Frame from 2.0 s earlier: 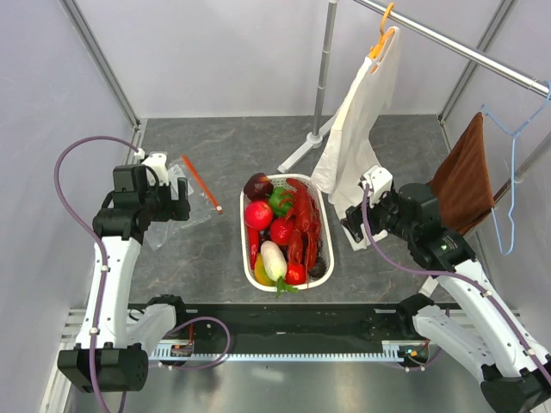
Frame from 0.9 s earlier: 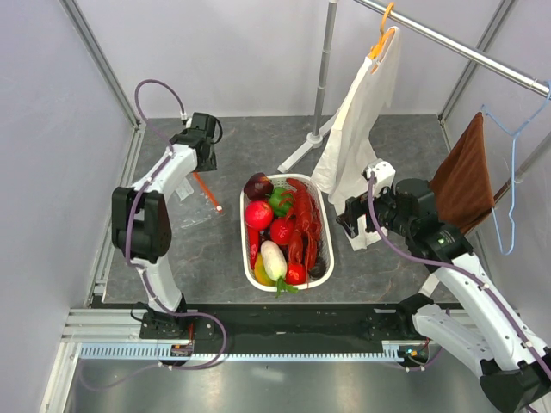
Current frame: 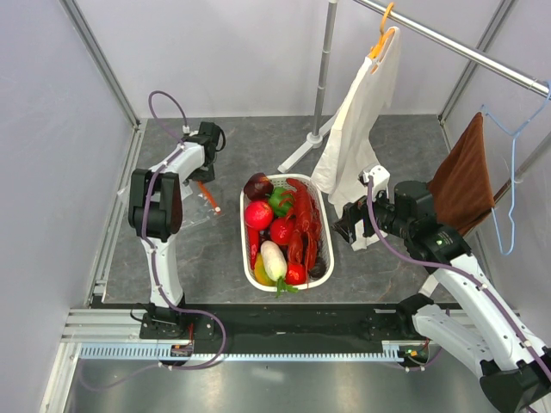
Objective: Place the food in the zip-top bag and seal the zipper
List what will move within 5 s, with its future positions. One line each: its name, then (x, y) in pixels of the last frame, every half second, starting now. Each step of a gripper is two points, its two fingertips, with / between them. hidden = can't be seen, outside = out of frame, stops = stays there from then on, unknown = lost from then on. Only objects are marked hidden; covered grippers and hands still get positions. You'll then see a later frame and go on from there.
clear zip-top bag with orange zipper: (175, 203) (172, 203) (178, 179) (189, 175) (198, 185) (200, 189) (196, 203) (198, 215) (201, 218) stops
left gripper: (197, 181)/(213, 180) (198, 187)/(203, 185) (196, 168)/(200, 166) (190, 178)/(193, 175) (195, 189)/(198, 186) (197, 188)/(200, 184) (175, 202)/(177, 198) (168, 214)/(170, 212) (179, 216)/(181, 212) (184, 216)/(187, 213) (184, 216)/(188, 212)
right gripper: (335, 225)/(350, 243) (334, 226)/(350, 243) (303, 224)/(323, 238) (231, 196)/(252, 206) (199, 194)/(218, 204) (207, 187)/(217, 197) (222, 202)/(228, 208) (227, 209)/(233, 215) (225, 203)/(241, 225) (237, 208)/(262, 229) (239, 216)/(266, 229)

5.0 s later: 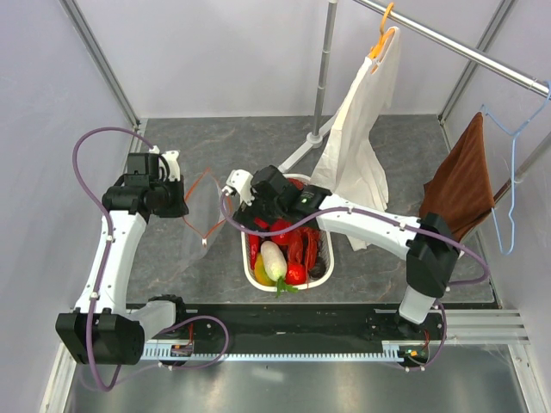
clear zip-top bag with orange zipper: (203, 219) (204, 219) (204, 219) (204, 219) (204, 219) (201, 221) (198, 224) (203, 224) (217, 216) (210, 213) (209, 213)
round red tomato: (258, 215) (258, 216) (258, 217) (256, 215) (250, 197) (213, 186) (220, 219) (200, 227) (217, 227) (209, 227) (208, 227)
left gripper: (184, 216)/(188, 213) (185, 216)/(188, 212) (186, 215)/(189, 212) (186, 215)/(189, 212) (187, 215)/(190, 212) (191, 215)/(194, 212) (199, 213)/(201, 211) (204, 209)/(207, 205) (202, 203)/(205, 201) (197, 202)/(200, 200) (197, 202)/(200, 200)
right gripper: (238, 216)/(266, 229) (239, 218)/(266, 230) (239, 219)/(265, 230) (237, 214)/(263, 228) (240, 197)/(262, 213) (213, 184)/(231, 212) (207, 205)/(226, 229) (227, 197)/(242, 223) (243, 184)/(261, 206) (250, 182)/(260, 204) (252, 179)/(258, 207)

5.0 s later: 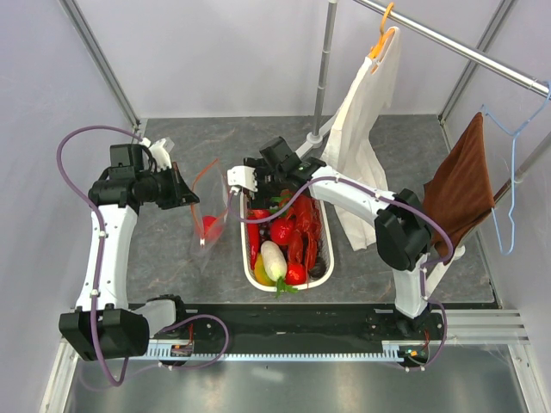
dark red apple: (257, 189) (257, 189) (257, 188) (254, 182) (247, 175) (204, 194) (221, 213) (216, 214) stops
right gripper: (252, 179)/(257, 207) (252, 179)/(257, 206) (253, 177)/(256, 203) (251, 171)/(254, 195) (251, 167)/(248, 190) (207, 184)/(207, 208) (218, 206)/(233, 222) (261, 226)/(283, 239) (264, 249)/(288, 244) (260, 255)/(286, 247) (256, 260)/(287, 252)

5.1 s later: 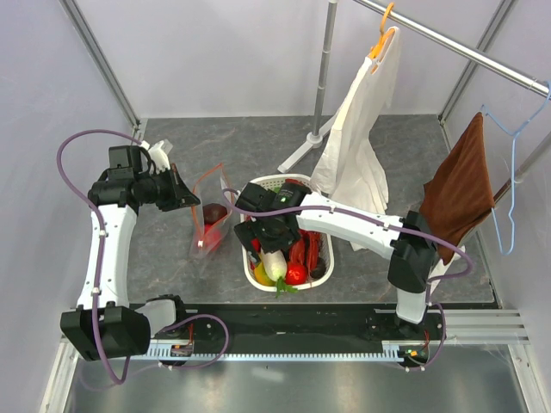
white radish with green leaves: (275, 265) (273, 263) (275, 264) (262, 236) (225, 165) (211, 165) (213, 189) (216, 218) stops
right gripper: (256, 261)/(288, 253) (256, 265)/(288, 256) (263, 262)/(287, 256) (252, 235)/(273, 231) (215, 170)/(232, 182) (201, 170)/(218, 185) (203, 194)/(220, 205) (202, 214)/(224, 214) (239, 224)/(259, 228) (275, 233)/(291, 242) (263, 237)/(285, 261)

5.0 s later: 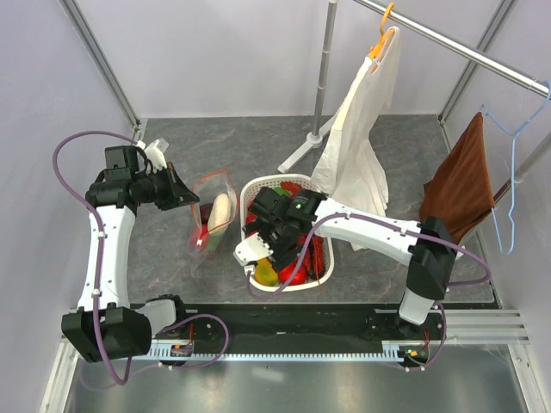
red bell pepper: hidden hidden hidden hidden hidden (215, 188) (212, 212) (209, 228) (207, 240) stops
right gripper: (263, 237)/(285, 262) (267, 234)/(285, 259) (268, 235)/(283, 258) (261, 237)/(269, 261) (239, 217)/(244, 242) (215, 178)/(219, 200) (211, 199)/(231, 211) (234, 198)/(262, 210) (251, 199)/(284, 210) (248, 204)/(281, 216) (244, 208)/(277, 219)

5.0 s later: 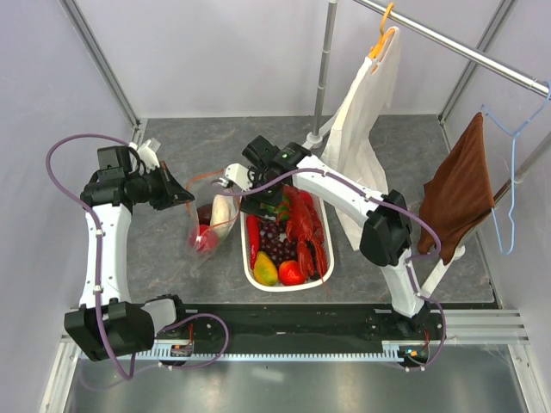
round red tomato: (201, 238) (201, 238) (201, 238) (201, 238) (201, 238) (202, 239) (202, 238) (196, 239) (194, 239) (201, 240) (215, 242)
dark red apple: (208, 215) (208, 215) (208, 215) (208, 215) (208, 215) (208, 216) (208, 214) (205, 215) (204, 215) (209, 214) (218, 211)
white radish with green leaves: (220, 218) (220, 218) (220, 218) (220, 218) (220, 218) (220, 219) (220, 220) (214, 218) (213, 217) (217, 214) (226, 208)
red bell pepper: (207, 240) (207, 240) (207, 240) (207, 240) (207, 240) (207, 241) (208, 239) (204, 240) (205, 240) (210, 240) (219, 241)
green bell pepper: (276, 208) (276, 210) (275, 206) (266, 201) (251, 176) (207, 184) (233, 212) (228, 215) (228, 215) (223, 216) (206, 219)
left gripper: (193, 200)/(195, 198) (193, 200)/(195, 198) (193, 200)/(195, 198) (193, 200)/(195, 198) (193, 200)/(195, 198) (193, 200)/(195, 198) (194, 198)/(196, 195) (194, 198)/(196, 194) (194, 198)/(196, 194) (189, 202)/(192, 199) (178, 212)/(181, 209)
right gripper: (244, 207)/(277, 219) (246, 217)/(281, 222) (246, 211)/(279, 215) (240, 189)/(263, 208) (248, 159)/(254, 183) (211, 165)/(209, 190) (200, 197)/(221, 205) (224, 186)/(241, 208) (242, 196)/(253, 212) (245, 201)/(251, 206) (234, 194)/(240, 197)

